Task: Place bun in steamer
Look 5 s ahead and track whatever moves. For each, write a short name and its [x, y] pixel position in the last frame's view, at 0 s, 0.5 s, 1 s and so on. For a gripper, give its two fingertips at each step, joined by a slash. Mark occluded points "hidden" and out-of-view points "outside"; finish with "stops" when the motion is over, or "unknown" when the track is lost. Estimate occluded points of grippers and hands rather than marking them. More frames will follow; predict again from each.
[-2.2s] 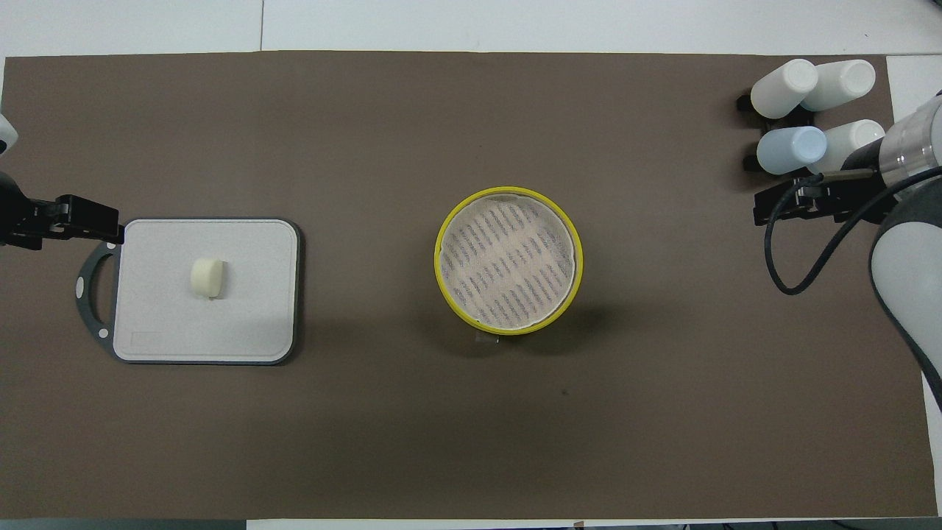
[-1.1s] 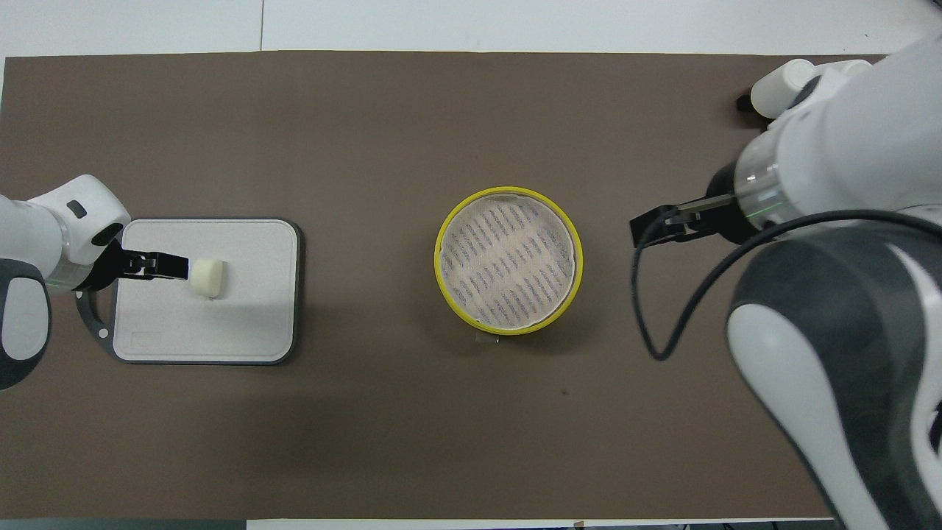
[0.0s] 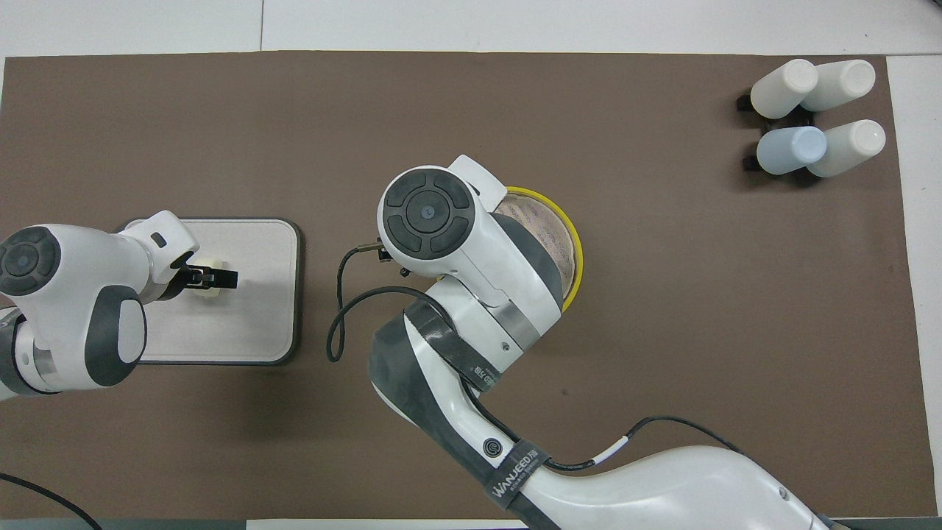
small white bun: [208, 277] [209, 277] [206, 272] [202, 255] [203, 239] [234, 233] [281, 227] hidden hidden hidden [499, 258]
yellow-rimmed steamer lid: [508, 261] [508, 261] [508, 261] [509, 261] [520, 253] [562, 228] [622, 201] [702, 171] stops
robot's left gripper: [229, 278]/[177, 275] [220, 280]/[195, 278] [215, 278]/[200, 277] [208, 255]/[196, 254] [207, 239]/[194, 239] [218, 238]/[205, 239] [329, 231]/[316, 232] [459, 255]/[446, 257] [503, 262]/[491, 263] [512, 258]/[478, 262] [469, 226]/[410, 239]
robot's right gripper: [468, 245]/[407, 252] [460, 257]/[415, 262] [450, 269]/[419, 273] [441, 272]/[431, 273] [441, 270]/[435, 271] [480, 244]/[474, 245] [565, 208]/[559, 210] [622, 192]/[617, 194] stops

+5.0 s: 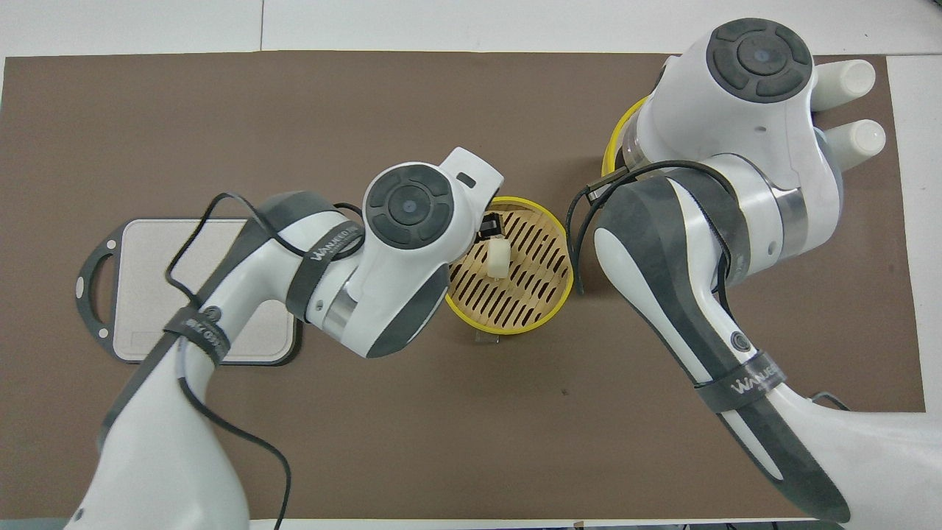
yellow-rimmed steamer lid: [698, 174] [680, 179] [588, 211] [532, 227] [504, 244] [498, 255] [499, 255] [500, 256] [502, 256] stops
robot's left gripper: [478, 230]/[421, 242] [305, 195]/[236, 210] [139, 210]/[61, 219] [150, 229]/[74, 237] [130, 240]/[53, 247] [133, 241]/[56, 247] [134, 246]/[57, 251] stops
robot's right gripper: [618, 196]/[613, 198] [603, 199]/[597, 202] [517, 224]/[511, 226] [460, 242]/[454, 244] [442, 254]/[436, 255] [428, 270]/[422, 271] [431, 272]/[425, 273] [433, 272]/[427, 274] [434, 274]/[429, 275] [440, 276]/[434, 277] [441, 277]/[434, 279]

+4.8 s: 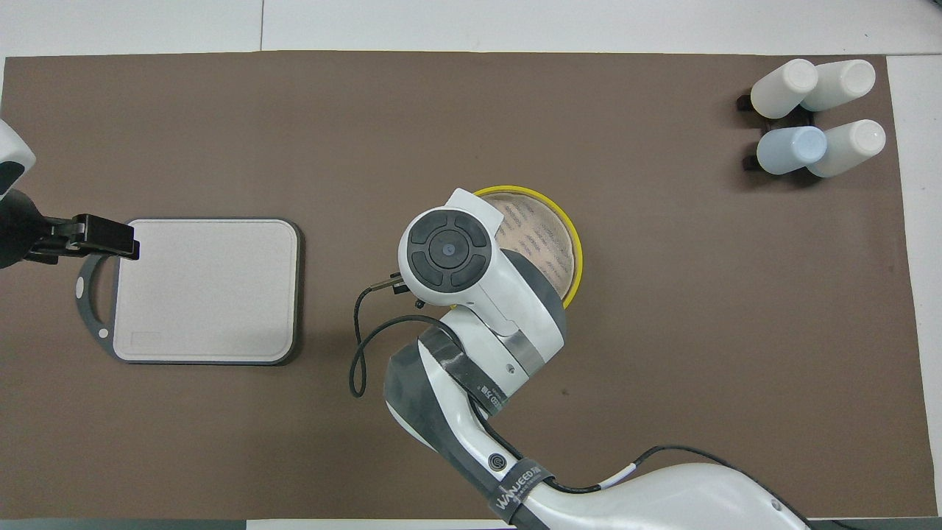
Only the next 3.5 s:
robot's right gripper: [440, 276]/[435, 277] [454, 275]/[422, 283] [479, 260]/[422, 272] [582, 220]/[516, 233] [758, 186]/[688, 195] [777, 190]/[705, 198] [812, 228]/[738, 237] [804, 227]/[731, 236]

